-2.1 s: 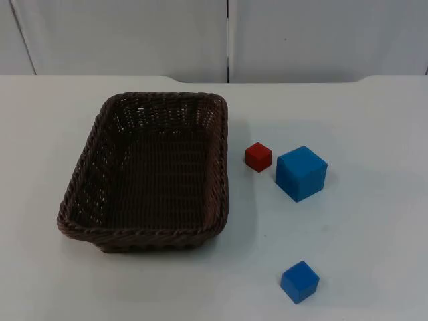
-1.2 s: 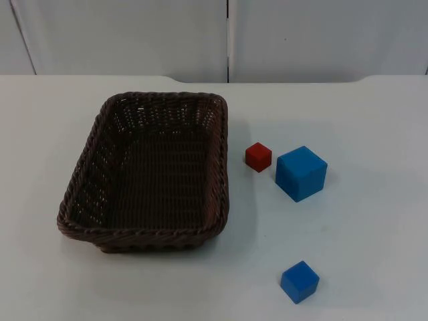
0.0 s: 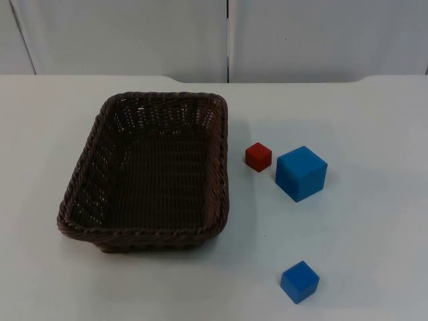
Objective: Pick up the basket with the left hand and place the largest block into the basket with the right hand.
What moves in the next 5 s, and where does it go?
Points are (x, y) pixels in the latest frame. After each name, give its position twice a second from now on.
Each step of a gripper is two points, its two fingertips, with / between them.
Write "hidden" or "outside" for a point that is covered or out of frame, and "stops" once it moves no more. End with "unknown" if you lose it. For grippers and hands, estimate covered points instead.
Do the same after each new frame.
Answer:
robot's left gripper: outside outside outside outside outside/(57, 81) (14, 103)/(78, 96) (55, 138)/(109, 129) (70, 164)/(121, 153) (75, 172)/(124, 159) (82, 173)/(131, 162) (93, 169)/(120, 163)

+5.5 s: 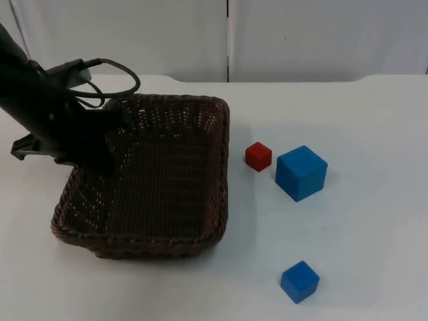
dark brown wicker basket: (148, 176) (144, 133) (133, 144) (124, 179) (123, 185) (123, 190) (123, 193) (124, 193) (126, 192) stops
robot's left gripper: (106, 170)/(113, 168) (101, 95)/(109, 92) (88, 133)/(97, 130) (69, 166)/(78, 163) (68, 167)/(77, 164) (70, 167)/(80, 163) (71, 169)/(81, 165) (71, 170)/(81, 166) (75, 168)/(84, 164) stops

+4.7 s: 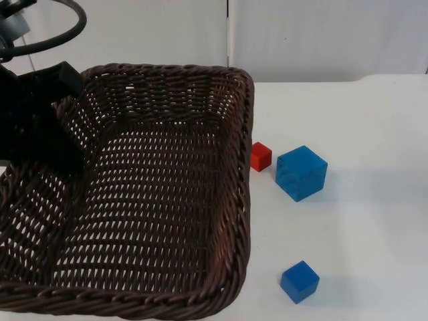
dark brown wicker basket: (129, 192) (129, 192) (128, 191) (128, 191) (128, 190) (127, 187) (127, 187) (128, 187) (132, 186) (135, 183) (136, 181)
large blue cube: (301, 173) (301, 173) (301, 173) (301, 173) (301, 173) (303, 173) (315, 158) (338, 85) (353, 52) (359, 30) (301, 28)
robot's right gripper: outside (402, 119)/outside (327, 135)/(370, 116) (287, 170)/(325, 150) (278, 175)/(318, 156) (283, 176)/(310, 165) (291, 170)/(314, 161) (320, 71)/(346, 64) (340, 30)/(366, 24) (340, 32)/(366, 26) outside

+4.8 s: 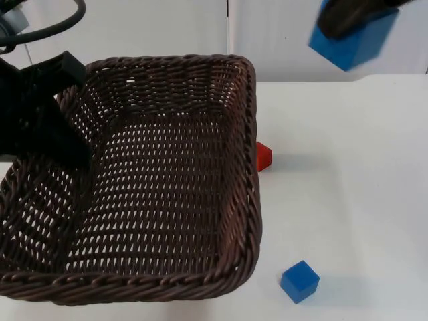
dark brown wicker basket: (136, 181) (136, 181) (136, 181) (135, 183) (135, 185) (134, 186) (131, 185) (127, 197) (130, 228) (131, 234) (131, 236)
large blue cube: (353, 28) (222, 27) (197, 82) (182, 117) (181, 122) (180, 126) (177, 126) (173, 144) (174, 181) (169, 189) (168, 191)
robot's left gripper: (82, 165)/(91, 161) (83, 166)/(92, 161) (82, 166)/(91, 161) (82, 166)/(91, 161) (81, 168)/(90, 163) (81, 168)/(90, 163) (78, 169)/(87, 165) (77, 184)/(86, 181) (88, 215)/(96, 212) (86, 231)/(94, 229) (83, 231)/(93, 228)
robot's right gripper: (321, 22)/(347, 13) (193, 27)/(221, 14) (158, 101)/(184, 84) (159, 125)/(185, 107) (155, 98)/(191, 76) outside (261, 17)/outside outside outside outside outside

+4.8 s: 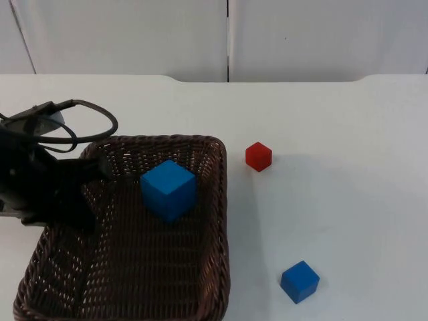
robot's left gripper: (84, 231)/(93, 229) (62, 238)/(118, 221) (39, 127)/(103, 111) outside outside outside outside outside outside outside outside

